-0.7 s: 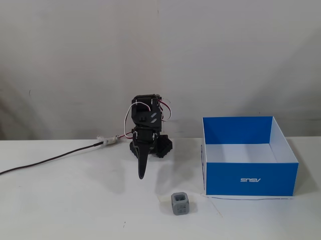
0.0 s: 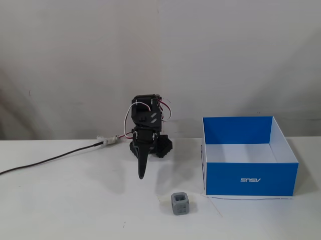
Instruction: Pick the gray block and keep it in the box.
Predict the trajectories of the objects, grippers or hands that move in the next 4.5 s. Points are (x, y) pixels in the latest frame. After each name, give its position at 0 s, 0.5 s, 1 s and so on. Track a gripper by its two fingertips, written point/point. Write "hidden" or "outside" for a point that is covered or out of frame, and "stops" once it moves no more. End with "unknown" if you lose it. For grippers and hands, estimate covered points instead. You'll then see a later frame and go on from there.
gray block: (180, 203) (180, 203) (180, 203) (180, 205) (180, 187) (202, 142) (233, 119) hidden hidden hidden
gripper: (144, 180)/(144, 180) (148, 180)/(148, 180) (164, 168)/(164, 168) (179, 195)/(186, 202) (175, 203)/(177, 208) (211, 124)/(216, 121) (228, 122)/(238, 117) (146, 164)/(146, 164) (144, 180)/(144, 180) (143, 180)/(143, 180)

